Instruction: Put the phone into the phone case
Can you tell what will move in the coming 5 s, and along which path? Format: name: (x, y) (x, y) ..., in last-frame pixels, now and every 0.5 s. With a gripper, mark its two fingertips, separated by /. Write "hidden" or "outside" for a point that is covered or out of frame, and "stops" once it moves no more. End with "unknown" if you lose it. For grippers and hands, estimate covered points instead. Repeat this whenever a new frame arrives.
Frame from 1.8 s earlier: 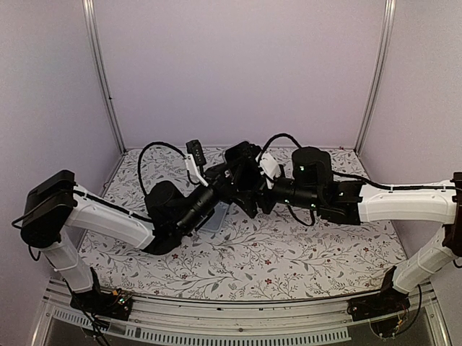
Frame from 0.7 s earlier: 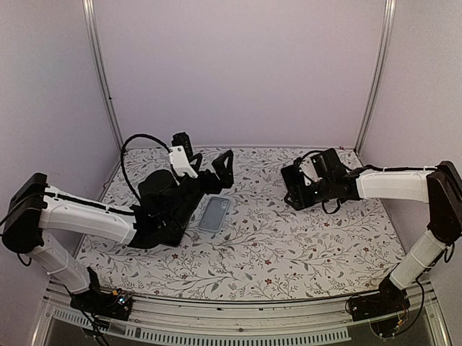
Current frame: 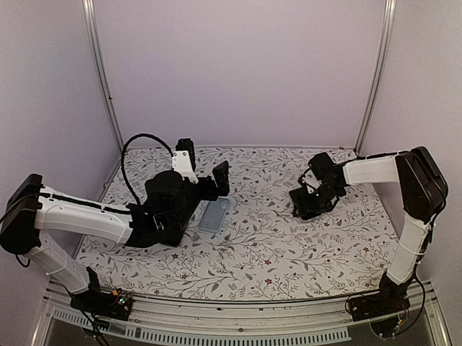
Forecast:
black phone: (175, 227) (175, 227) (175, 227) (175, 227) (176, 227) (178, 228) (177, 220) (210, 205) (216, 213) stops
robot's left gripper: (194, 164)/(226, 163) (192, 163)/(224, 161) (189, 171)/(216, 172) (166, 211)/(193, 215) (167, 223)/(193, 226) (173, 223)/(190, 225) (168, 213)/(187, 215) (203, 195)/(222, 198) (210, 204)/(229, 207) (208, 206)/(226, 209) (201, 201)/(228, 207)
robot's right gripper: (294, 215)/(312, 212) (292, 214)/(315, 211) (284, 193)/(307, 188) (260, 204)/(283, 195) stops

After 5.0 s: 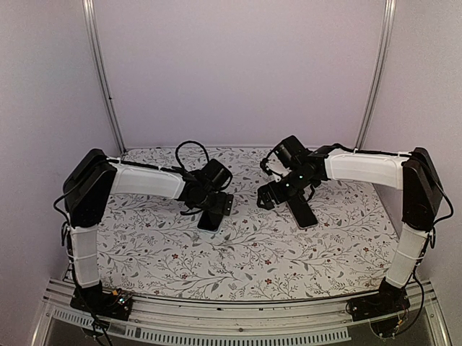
black phone: (214, 213) (214, 214) (217, 214) (220, 216) (221, 212) (225, 209) (228, 208) (235, 208) (245, 197) (243, 202) (245, 197)
light blue phone case: (214, 214) (214, 214) (216, 215) (220, 217) (221, 212) (225, 210) (228, 209) (235, 208) (245, 197) (243, 202) (245, 197)
robot's left gripper: (201, 201)/(228, 207) (200, 211)/(226, 218) (209, 213)/(227, 218) (208, 218)/(227, 225) (209, 211)/(228, 219) (213, 208)/(233, 217) (217, 204)/(237, 214) (218, 187)/(245, 203) (220, 183)/(231, 207) (236, 203)/(242, 217) (247, 207)/(250, 218)
robot's right gripper: (259, 205)/(281, 195) (259, 204)/(282, 195) (260, 204)/(283, 195) (242, 187)/(263, 188) (232, 195)/(249, 202) (228, 199)/(234, 203) (227, 197)/(229, 199) (234, 199)/(236, 200) (245, 187)/(245, 185) (241, 195)/(241, 192) (243, 188)/(243, 184)

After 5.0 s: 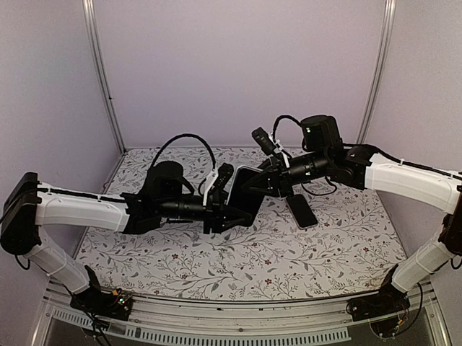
black phone: (245, 196) (248, 198) (248, 198) (250, 199) (249, 198) (255, 191) (258, 202) (259, 205) (260, 206) (261, 206) (263, 209)
light blue phone case: (245, 196) (248, 198) (248, 198) (250, 199) (249, 197) (255, 191) (258, 201) (259, 204) (260, 205) (261, 206) (263, 208)
robot's left gripper: (248, 208)/(250, 218) (252, 213)/(253, 215) (253, 212)/(253, 215) (255, 215)/(255, 218) (257, 199)/(259, 210) (255, 195)/(256, 200) (256, 207)/(257, 210) (258, 212)/(259, 215) (257, 212)/(258, 215) (257, 214)/(258, 217) (257, 217)/(258, 220)
robot's right gripper: (243, 188)/(243, 184) (245, 189)/(246, 174) (271, 188)/(262, 161) (266, 188)/(261, 181) (262, 182)/(261, 179) (269, 176)/(268, 173) (272, 184)/(266, 153) (250, 208)/(244, 179) (255, 213)/(249, 183) (260, 207)/(257, 186) (260, 203)/(260, 201)

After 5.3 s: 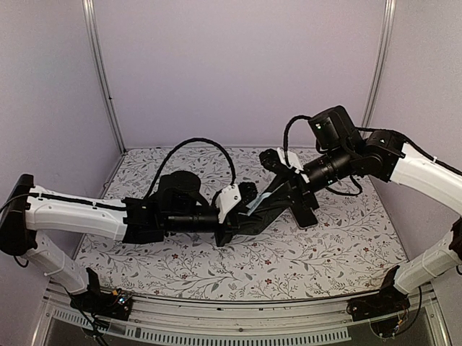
black phone: (264, 210) (257, 201) (257, 195) (258, 193) (261, 193) (262, 198) (262, 203) (263, 203) (265, 201) (267, 198) (270, 191)
light blue phone case: (264, 209) (257, 201) (257, 195) (258, 193) (261, 193) (262, 197) (262, 202) (263, 202) (265, 200) (267, 198) (270, 191)
robot's left gripper: (259, 217)/(260, 220) (255, 206)/(256, 209) (255, 199)/(256, 202) (256, 196)/(257, 199) (261, 199)/(262, 202) (247, 169)/(257, 197) (249, 158)/(259, 183) (260, 184)/(261, 186) (254, 175)/(258, 190) (255, 177)/(259, 194) (260, 202)/(262, 213)
robot's right gripper: (262, 204)/(261, 199) (274, 204)/(273, 170) (279, 190)/(272, 160) (272, 179)/(269, 171) (266, 181)/(265, 177) (267, 187)/(266, 184) (266, 191)/(265, 188) (267, 190)/(266, 187) (270, 189)/(269, 186) (270, 187)/(270, 184) (276, 176)/(275, 173)

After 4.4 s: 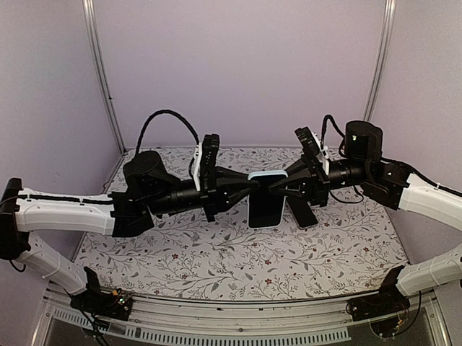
black phone: (266, 200) (269, 193) (272, 186) (273, 183) (271, 186) (268, 188) (263, 190) (262, 198) (261, 206) (262, 215) (265, 222)
light blue phone case: (266, 199) (269, 192) (272, 185) (273, 183) (271, 185) (268, 187) (263, 190) (262, 198) (261, 206) (262, 215) (265, 223)
robot's left gripper: (256, 181)/(258, 185) (258, 195)/(261, 214) (262, 200)/(265, 217) (268, 207)/(269, 210) (266, 196)/(268, 214) (266, 200)/(266, 203) (261, 198)/(262, 201) (260, 194)/(260, 196) (223, 163)/(248, 171) (203, 172)/(230, 176) (202, 174)/(230, 176)
robot's right gripper: (270, 188)/(269, 185) (274, 177)/(273, 174) (279, 173)/(278, 170) (281, 168)/(280, 164) (279, 172)/(278, 169) (278, 185)/(270, 158) (278, 194)/(271, 177) (272, 182)/(271, 181) (269, 191)/(270, 191) (272, 215)/(272, 215) (272, 217)/(277, 220)

